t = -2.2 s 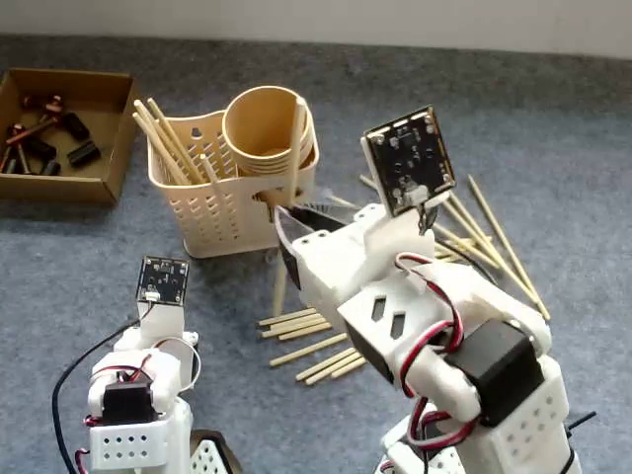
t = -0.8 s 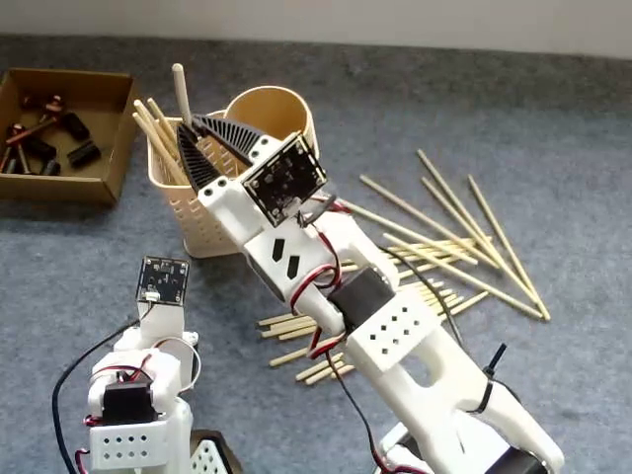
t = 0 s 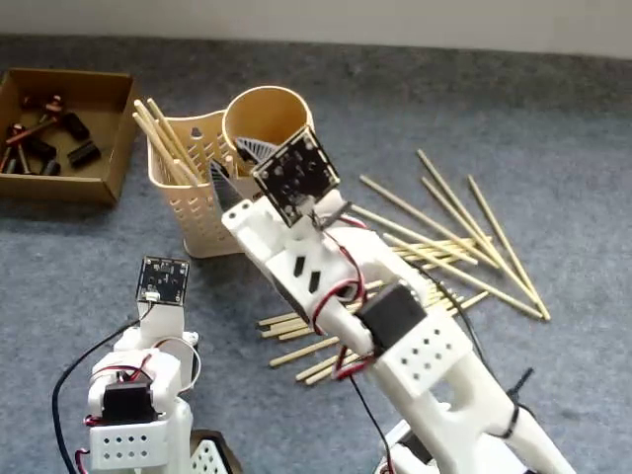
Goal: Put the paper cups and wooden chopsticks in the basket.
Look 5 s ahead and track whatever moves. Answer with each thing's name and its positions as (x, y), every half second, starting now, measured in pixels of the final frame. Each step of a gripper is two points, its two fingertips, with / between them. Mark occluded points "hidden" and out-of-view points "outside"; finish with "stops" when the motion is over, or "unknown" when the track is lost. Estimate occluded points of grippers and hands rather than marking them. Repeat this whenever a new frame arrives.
wooden chopstick: (348, 302) (348, 302) (348, 302) (348, 302) (348, 302) (348, 302) (348, 302) (348, 302) (348, 302) (344, 278) (343, 238)
wooden chopstick: (355, 331) (355, 331) (355, 331) (355, 331) (355, 331) (355, 331) (355, 331) (355, 331) (355, 331) (350, 319) (333, 297)
left gripper: (162, 338)/(170, 338) (162, 338)/(170, 338) (162, 338)/(170, 338) (161, 336)/(169, 336) (158, 329)/(166, 330) (157, 316)/(165, 319) (201, 316)/(212, 326) (257, 318)/(274, 341) (287, 316)/(307, 352) (294, 315)/(308, 343) (289, 317)/(295, 326)
right gripper: (212, 160)/(238, 141) (318, 207)/(346, 196) (404, 271)/(436, 267) (440, 307)/(472, 308) (460, 334)/(489, 338) (457, 345)/(485, 350) stops

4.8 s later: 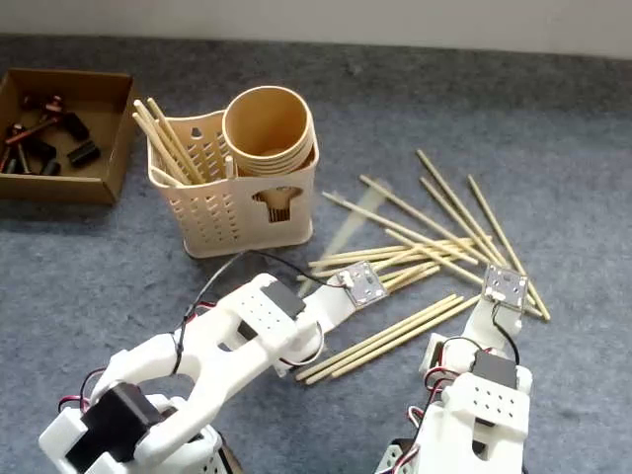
wooden chopstick: (340, 241) (349, 234) (332, 215) (327, 211) (327, 211) (327, 211) (327, 212) (330, 214) (327, 213) stops
wooden chopstick: (341, 301) (321, 290) (281, 284) (272, 304) (272, 304) (271, 304) (271, 301) (275, 292) (253, 247) (230, 201) (162, 141)
left gripper: (298, 318)/(304, 328) (275, 315)/(281, 323) (239, 315)/(245, 322) (229, 305)/(251, 325) (254, 280)/(281, 303) (274, 271)/(298, 293) (279, 271)/(300, 289) (287, 275)/(294, 280) (260, 229)/(267, 234) (232, 183)/(240, 187) (148, 114)/(159, 111)

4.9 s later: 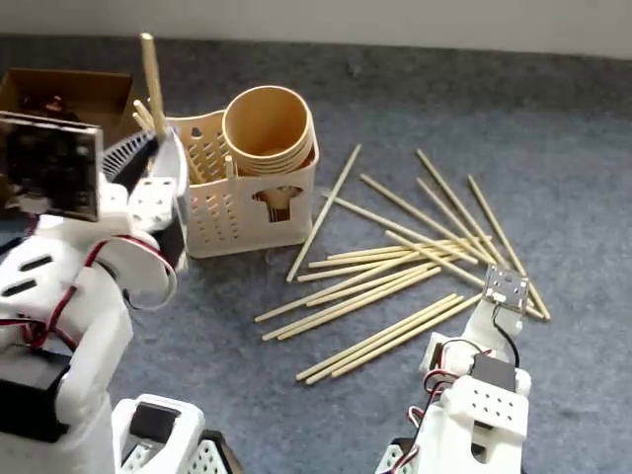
wooden chopstick: (168, 153) (137, 91) (158, 113) (164, 129) (170, 146) (176, 162) stops
left gripper: (157, 128)/(168, 126) (112, 56)/(125, 48) (139, 85)/(153, 80) (133, 119)/(151, 115) (127, 152)/(148, 149) (120, 186)/(146, 184) (198, 251)/(209, 252) (236, 294)/(243, 298) (265, 333)/(270, 338) (283, 360)/(287, 366) (254, 341)/(259, 347)

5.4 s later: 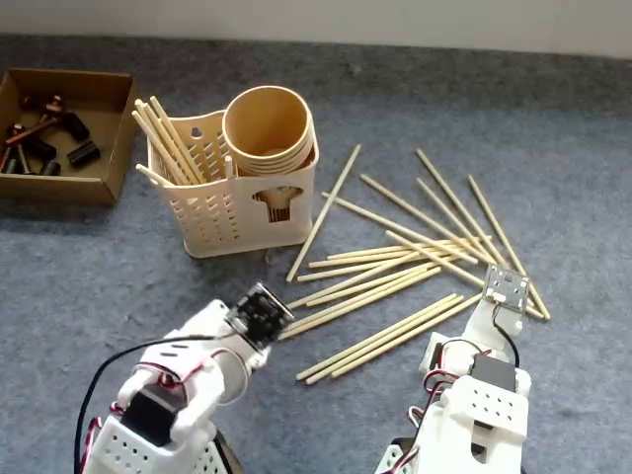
wooden chopstick: (509, 247) (509, 247) (509, 247) (509, 247) (509, 247) (509, 247) (509, 247) (504, 250) (507, 251) (524, 252) (546, 252)
left gripper: (231, 326)/(237, 331) (192, 330)/(199, 333) stops
right gripper: (456, 347)/(485, 352) (465, 328)/(494, 333) (478, 294)/(508, 300) (480, 256)/(509, 260) (482, 217)/(511, 220) (480, 194)/(507, 195) (474, 202)/(500, 201) (481, 207)/(494, 206) (492, 211)/(500, 210) (513, 213)/(520, 213) (538, 209)/(546, 209)

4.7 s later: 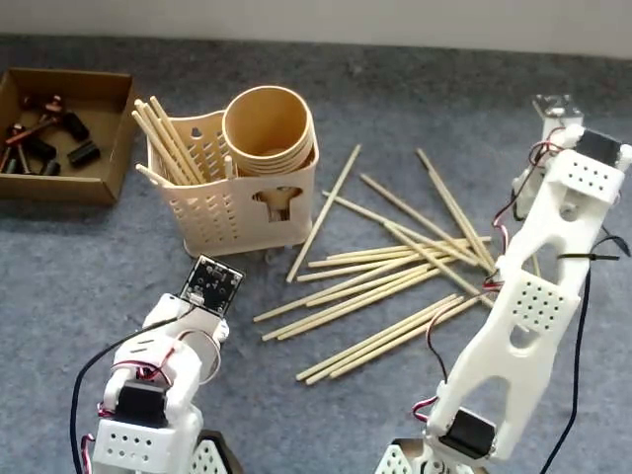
wooden chopstick: (533, 253) (536, 245) (486, 232) (398, 211) (305, 138) (221, 67) (192, 81) (196, 107) (197, 132) (186, 156) (184, 161)
right gripper: (522, 213)/(530, 213) (529, 199)/(537, 199) (485, 171)/(494, 172) (395, 137)/(407, 137) (292, 67)/(307, 66) (208, 0)/(223, 0) (168, 0)/(183, 0) (170, 37)/(184, 34) (180, 75)/(196, 68) (183, 80)/(206, 68) (261, 109)/(289, 99)

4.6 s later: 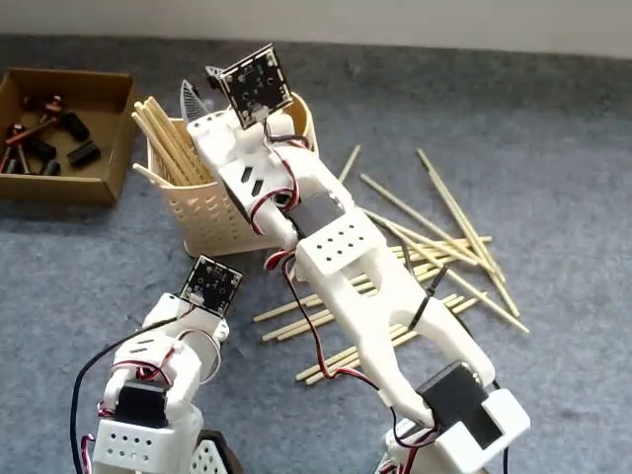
wooden chopstick: (456, 277) (456, 277) (456, 277) (456, 277) (456, 277) (456, 277) (456, 277) (427, 297) (350, 334) (283, 359) (260, 367)
wooden chopstick: (419, 219) (419, 219) (419, 219) (419, 219) (419, 219) (419, 219) (419, 219) (409, 232) (375, 250) (366, 256) (359, 259)
wooden chopstick: (474, 243) (474, 243) (474, 243) (474, 243) (474, 243) (474, 243) (474, 243) (457, 250) (449, 269) (440, 273) (393, 278)
wooden chopstick: (461, 215) (461, 215) (461, 215) (461, 215) (461, 215) (461, 215) (461, 215) (452, 218) (449, 226) (450, 243) (451, 249)
right gripper: (184, 81)/(208, 68) (281, 116)/(309, 106) (377, 152)/(410, 145) (439, 178)/(472, 174) (447, 192)/(478, 189) (445, 201)/(474, 198) (441, 212)/(469, 208) (442, 220)/(460, 217) (445, 227)/(457, 225) (436, 230)/(450, 227) (433, 229)/(445, 225)

